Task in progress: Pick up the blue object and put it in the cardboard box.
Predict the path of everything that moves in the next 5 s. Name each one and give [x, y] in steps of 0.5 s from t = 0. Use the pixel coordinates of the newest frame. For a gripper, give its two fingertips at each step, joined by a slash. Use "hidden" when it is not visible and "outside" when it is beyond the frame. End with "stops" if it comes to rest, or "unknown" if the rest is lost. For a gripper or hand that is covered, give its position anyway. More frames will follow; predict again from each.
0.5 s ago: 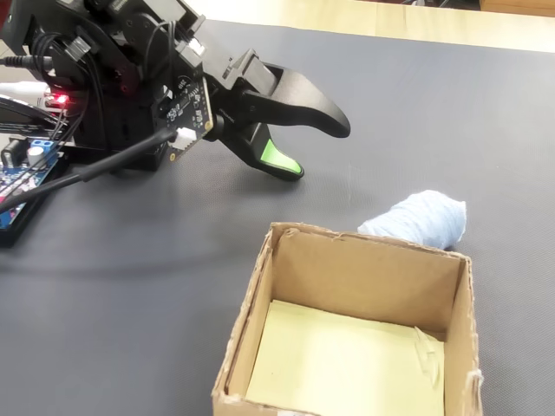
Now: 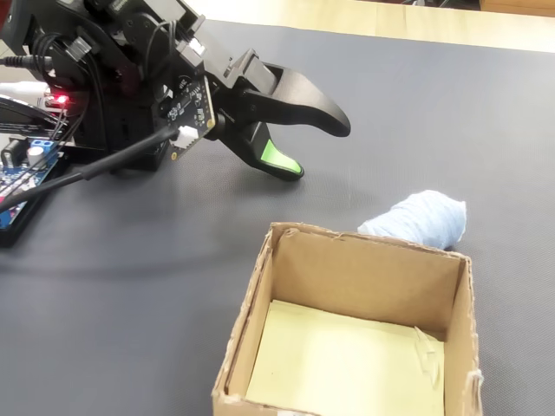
light blue yarn spool: [415, 227] [415, 227] [415, 227] [415, 227] [415, 227] [415, 227] [416, 229] [424, 222] [438, 197] [451, 172] [422, 163]
gripper: [335, 146]/[300, 170] [335, 146]/[300, 169] [335, 146]/[300, 169] [335, 146]/[300, 169] [372, 118]/[338, 143] [431, 119]/[384, 134] [432, 182]/[384, 180] [446, 234]/[397, 222] [449, 238]/[422, 233] [490, 169]/[461, 179] [476, 142]/[450, 162]

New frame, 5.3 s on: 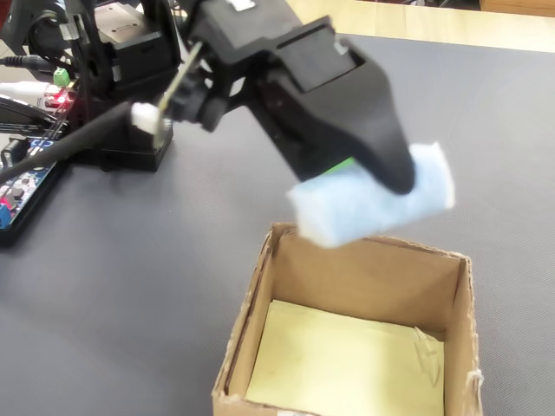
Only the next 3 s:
light blue yarn spool: [371, 194] [360, 371] [309, 344] stops
gripper: [416, 195]/[398, 210] [409, 222]/[378, 239] [438, 123]/[401, 160] [401, 81]/[370, 122] [352, 122]/[322, 152] [335, 145]/[301, 168] [334, 146]/[301, 169]

